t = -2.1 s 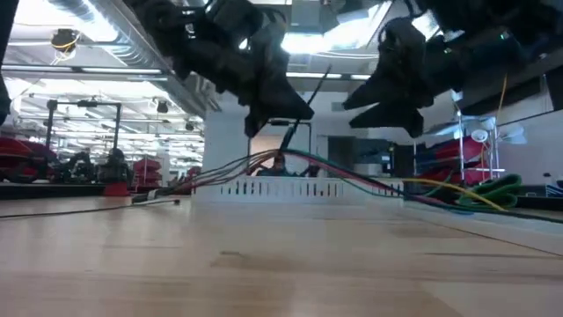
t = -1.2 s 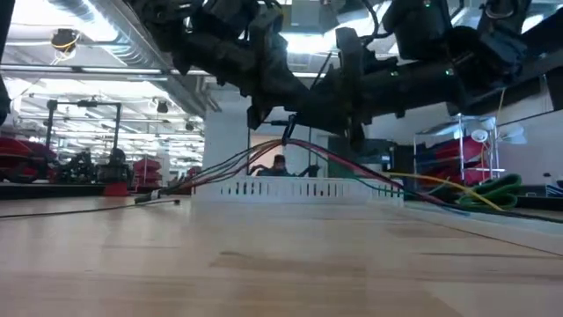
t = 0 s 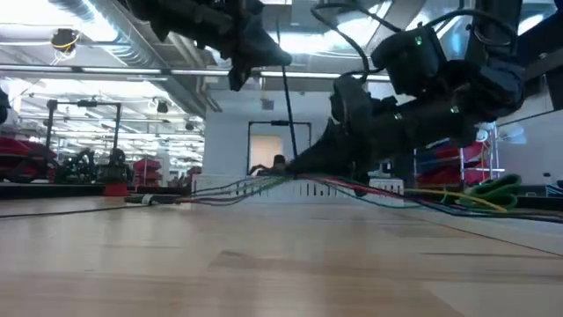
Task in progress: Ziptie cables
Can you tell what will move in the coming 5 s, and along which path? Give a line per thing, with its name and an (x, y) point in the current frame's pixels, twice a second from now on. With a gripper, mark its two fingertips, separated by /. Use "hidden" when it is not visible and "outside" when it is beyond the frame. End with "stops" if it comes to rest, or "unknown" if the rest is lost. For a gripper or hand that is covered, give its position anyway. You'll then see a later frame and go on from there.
multicolored cable bundle: (334, 189) (333, 199) (333, 207) (333, 208) (340, 208) (378, 170) (391, 180) (395, 203) (396, 208) stops
black zip tie: (288, 100) (299, 108) (308, 114) (310, 130) (320, 179) (402, 150) (436, 166) (453, 197) (457, 203) stops
black zip tie: (90, 210) (90, 210) (90, 210) (90, 210) (83, 212) (133, 215) (152, 216) (159, 217) (160, 217) (108, 212) (105, 218)
left gripper: (292, 57)/(289, 64) (250, 73)/(239, 77) (205, 100)/(189, 100) (140, 172)/(131, 170) (92, 205)/(84, 205) (79, 210)/(73, 210) (120, 193)/(111, 190) (174, 172)/(160, 165) (176, 207)/(168, 206) (76, 216)/(69, 216) (144, 168)/(82, 142)
right gripper: (285, 166)/(287, 173) (318, 130)/(320, 139) (344, 118)/(346, 128) (338, 194)/(343, 199) (349, 208)/(356, 212) (421, 153)/(429, 157) (445, 143)/(458, 145) (453, 147)/(474, 149) (448, 148)/(470, 148) (455, 150)/(478, 151) (453, 148)/(473, 150)

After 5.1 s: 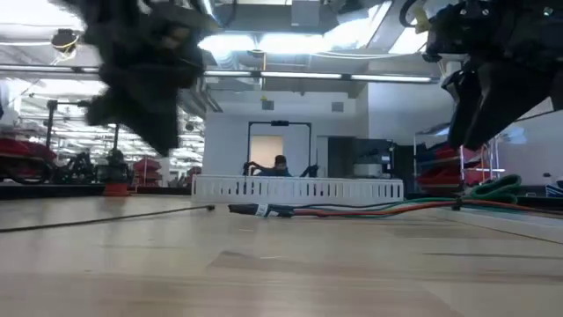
black zip tie: (107, 219) (107, 219) (110, 203) (171, 110) (214, 54) (233, 55) (244, 53) (239, 50) (235, 61) (232, 67) hidden
left gripper: (167, 156)/(91, 123) (213, 210)/(196, 210) (205, 200)/(198, 200) outside outside outside outside outside outside outside outside
right gripper: (451, 148)/(471, 150) (443, 146)/(459, 147) (434, 135)/(441, 138) (372, 57)/(367, 72) (308, 12)/(301, 39) (262, 21)/(264, 52) (256, 28)/(257, 56) (256, 26)/(257, 55) (252, 28)/(254, 57) (249, 22)/(253, 51) (248, 4)/(253, 34)

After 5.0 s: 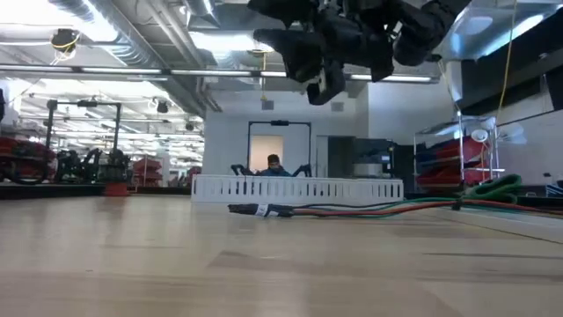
black zip tie: hidden (223, 44) (213, 52) (217, 57) (234, 55) (242, 57) (245, 61) (263, 28) (260, 12) (258, 9) (237, 5)
right gripper: (248, 4)/(253, 34) (258, 29)/(262, 58) (255, 17)/(259, 47) (249, 7)/(254, 37) (247, 16)/(251, 43) (242, 20)/(245, 43) (235, 21)/(237, 39) (231, 37)/(233, 44) (234, 28)/(235, 32) (241, 23)/(241, 27) (238, 14)/(239, 18)

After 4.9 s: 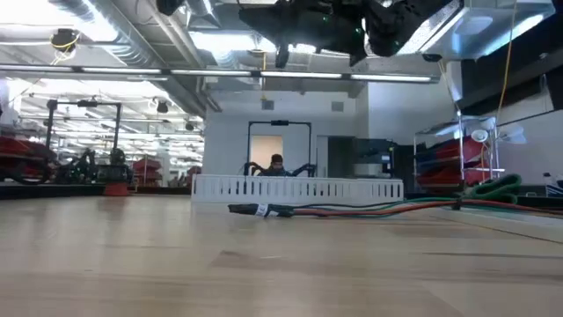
black zip tie: (239, 4) (230, 10) (224, 45) (200, 75) (177, 76) (197, 63) (211, 68) (212, 65) (227, 62) (241, 67) (253, 67)
left gripper: outside outside outside (242, 33)/(237, 39) (236, 32)/(231, 38) (239, 2)/(234, 8) outside outside outside outside outside
right gripper: (238, 12)/(239, 17) (238, 20)/(239, 25) (239, 44)/(240, 48) (245, 60)/(245, 66) (271, 55)/(268, 66) (278, 40)/(276, 55) (246, 37)/(246, 53) (266, 39)/(269, 61) (247, 53)/(253, 79) (239, 48)/(244, 75) (233, 51)/(241, 79)

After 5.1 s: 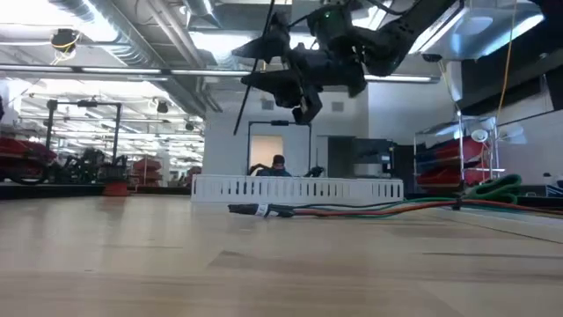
black zip tie: (255, 67) (257, 64) (261, 43) (255, 14) (250, 6) (244, 4) (241, 5) (239, 6) (239, 8) (239, 11) (238, 12)
right gripper: (231, 52)/(240, 80) (232, 69)/(236, 79) (232, 67)/(233, 71) (232, 32)/(233, 35) (233, 14)/(234, 18) (229, 11)/(230, 15) (224, 13)/(225, 17) stops

